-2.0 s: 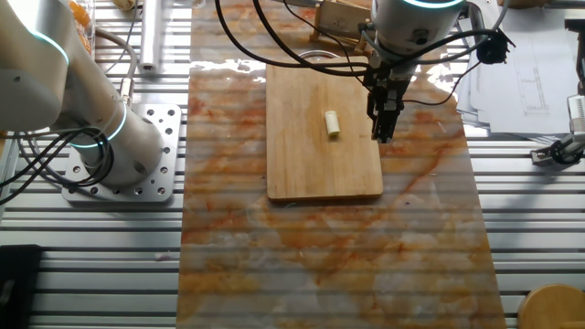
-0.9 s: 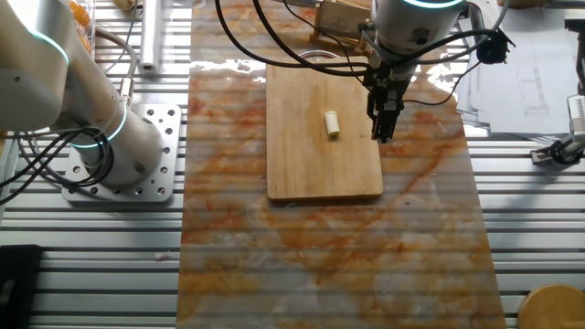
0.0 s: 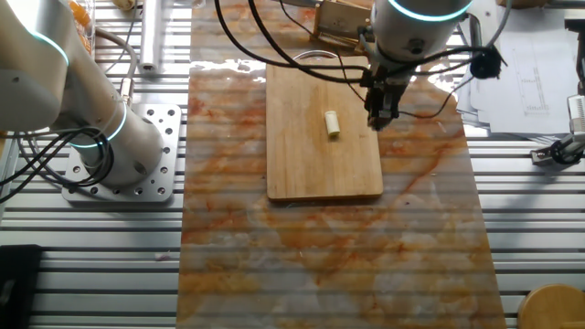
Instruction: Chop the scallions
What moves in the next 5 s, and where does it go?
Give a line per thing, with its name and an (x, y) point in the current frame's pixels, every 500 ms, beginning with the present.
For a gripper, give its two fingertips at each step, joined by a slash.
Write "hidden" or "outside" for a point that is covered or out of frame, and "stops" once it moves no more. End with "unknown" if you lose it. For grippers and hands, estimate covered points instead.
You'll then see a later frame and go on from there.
gripper: (373, 96)/(373, 125) (373, 87)/(372, 94) (383, 77)/(383, 77) (383, 77)/(383, 77) (382, 77)/(382, 77) (383, 77)/(383, 77) (381, 77)/(381, 77) (374, 40)/(374, 45) (374, 19)/(373, 25) stops

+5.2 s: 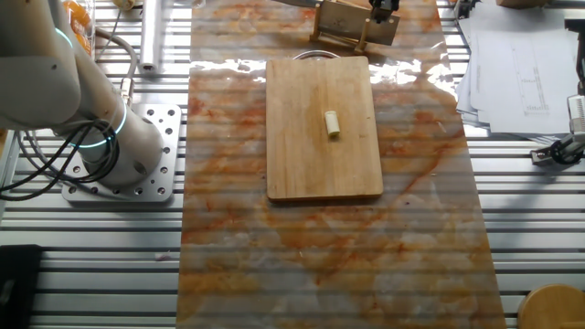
gripper: (373, 20)/(372, 25) (373, 20)/(372, 27) (356, 28)/(356, 31) (361, 21)/(361, 21) (365, 17)/(365, 17) (364, 17)/(364, 17) (364, 17)/(364, 17) (363, 14)/(363, 15) outside/(356, 4) outside/(351, 1) outside/(351, 2)

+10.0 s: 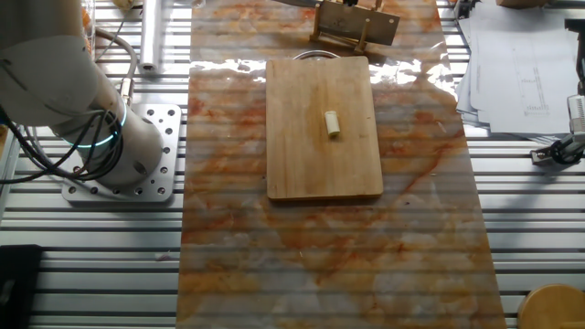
gripper: (345, 8)/(345, 14) (341, 15)/(341, 21) (341, 17)/(341, 23) (341, 17)/(341, 23) (341, 17)/(341, 23) (340, 16)/(340, 23) (341, 17)/(341, 24) (340, 23)/(340, 28) (340, 26)/(339, 32) stops

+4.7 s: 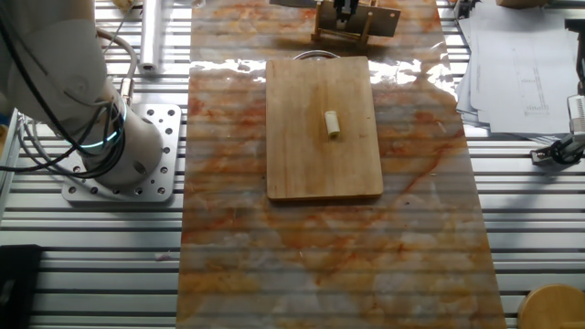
steel cleaver: (346, 14) (350, 9) (367, 1) (363, 16) (358, 31) (365, 26) (367, 25) (367, 25) (364, 41) (357, 60) (346, 78)
wooden knife rack: (346, 17) (346, 25) (346, 27) (346, 27) (346, 27) (349, 23) (377, 13) (388, 10) stops
gripper: (339, 29)/(339, 30) (342, 25)/(342, 25) (355, 6)/(355, 6) (358, 32)/(358, 32) (353, 43)/(353, 44) (359, 39)/(359, 40) (361, 38)/(361, 38) (361, 38)/(361, 38) (361, 47)/(361, 48) (350, 86)/(350, 86) (335, 104)/(336, 105)

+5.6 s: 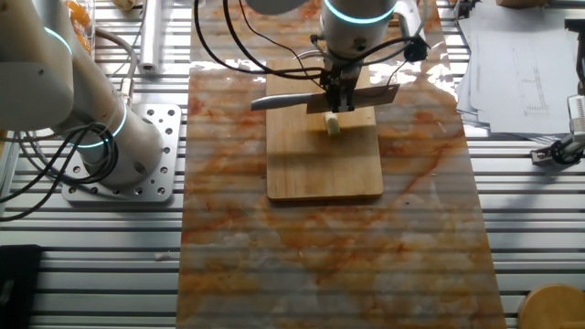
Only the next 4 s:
steel cleaver: (334, 100) (334, 101) (330, 102) (327, 103) (327, 104) (334, 106) (337, 108) (340, 109) (342, 111)
pale scallion piece: (332, 123) (332, 123) (332, 123) (332, 123) (334, 123) (338, 124) (341, 125) (344, 127) (346, 128)
gripper: (333, 107)/(333, 108) (332, 110)/(332, 110) (328, 110)/(328, 111) (324, 111)/(324, 111) (328, 114)/(328, 114) (335, 115)/(336, 115) (336, 115)/(336, 116) (342, 116)/(343, 116) (341, 119)/(341, 119)

